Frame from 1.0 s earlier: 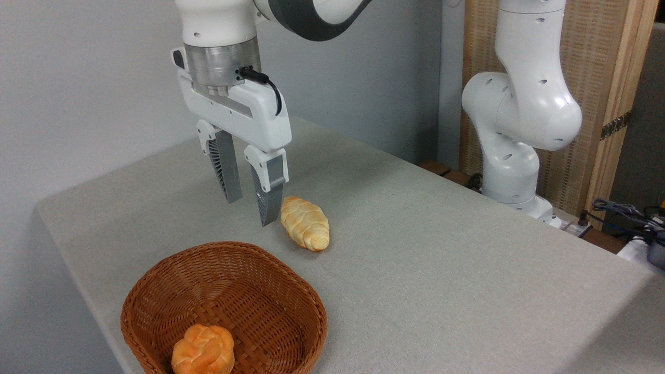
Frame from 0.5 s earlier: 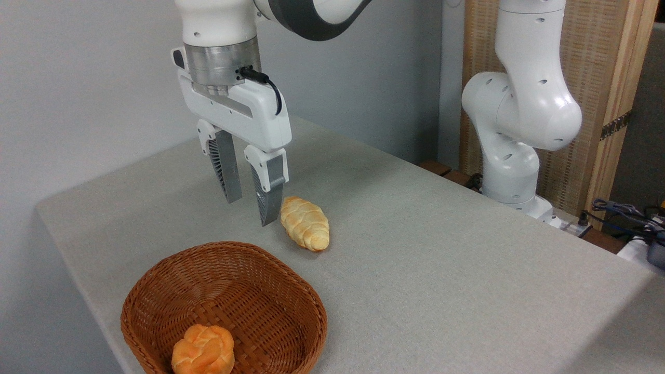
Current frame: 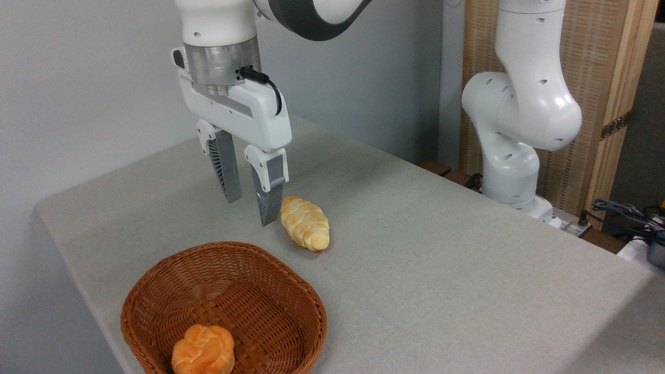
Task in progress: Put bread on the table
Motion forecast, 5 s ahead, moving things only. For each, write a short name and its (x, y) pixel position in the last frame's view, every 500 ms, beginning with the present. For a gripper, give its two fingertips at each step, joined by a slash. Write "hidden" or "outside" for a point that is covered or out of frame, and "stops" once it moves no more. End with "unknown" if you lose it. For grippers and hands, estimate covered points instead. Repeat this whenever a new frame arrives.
round orange bread roll: (204, 351) (204, 351) (204, 351) (204, 351) (204, 351) (201, 351) (197, 349) (193, 347) (198, 311) (232, 236) (282, 223)
robot gripper: (234, 201)/(269, 223) (222, 212)/(258, 236) (205, 232)/(241, 258) (191, 274)/(230, 303) (184, 317)/(225, 345) (183, 343)/(224, 371) (184, 349)/(224, 373) (186, 350)/(217, 372) (201, 316)/(221, 333) (234, 240)/(257, 256) (283, 217)/(306, 231)

